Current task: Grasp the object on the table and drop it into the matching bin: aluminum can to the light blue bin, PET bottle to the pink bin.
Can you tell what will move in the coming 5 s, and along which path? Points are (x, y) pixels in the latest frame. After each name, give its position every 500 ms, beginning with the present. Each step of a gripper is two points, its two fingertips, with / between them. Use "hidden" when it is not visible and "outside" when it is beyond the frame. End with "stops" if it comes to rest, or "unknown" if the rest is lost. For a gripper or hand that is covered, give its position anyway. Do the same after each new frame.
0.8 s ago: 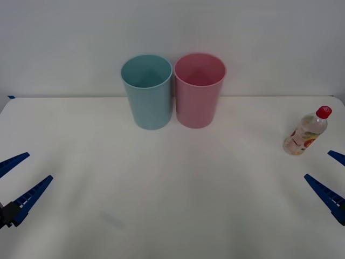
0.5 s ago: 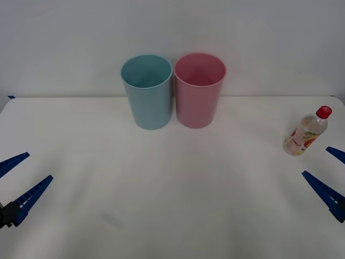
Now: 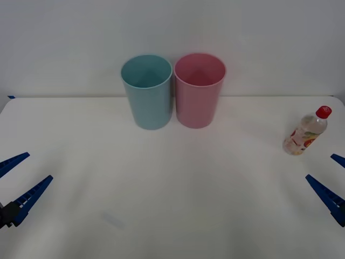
clear PET bottle with red cap: (306, 133) (306, 133) (306, 133) (306, 133) (306, 133) (306, 133) (307, 133) (307, 133) (307, 132) (304, 126) (300, 119)
robot's right gripper: (311, 177)/(333, 158) (316, 179)/(343, 166) (315, 176)/outside (309, 168)/(344, 162) (301, 158)/(333, 154) (294, 147)/(324, 144) (292, 138)/(322, 136) (286, 132)/(316, 129) (289, 131)/(311, 129) (296, 130)/(303, 129) (291, 122)/(298, 121)

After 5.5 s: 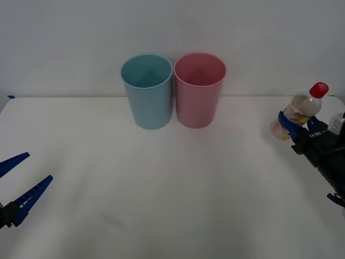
clear PET bottle with red cap: (297, 113) (289, 91) (279, 69) (255, 45) (228, 31) (215, 26) (205, 51) (199, 76) (195, 92) (194, 99) (194, 99)
robot's right gripper: (286, 112)/(293, 110) (276, 94)/(282, 92) (264, 70)/(270, 68) (240, 48)/(246, 46) (217, 31)/(223, 29) (202, 30)/(207, 29) (195, 33)/(213, 27) (199, 42)/(223, 33) (218, 62)/(242, 51) (249, 95)/(274, 78) (277, 134)/(301, 114)

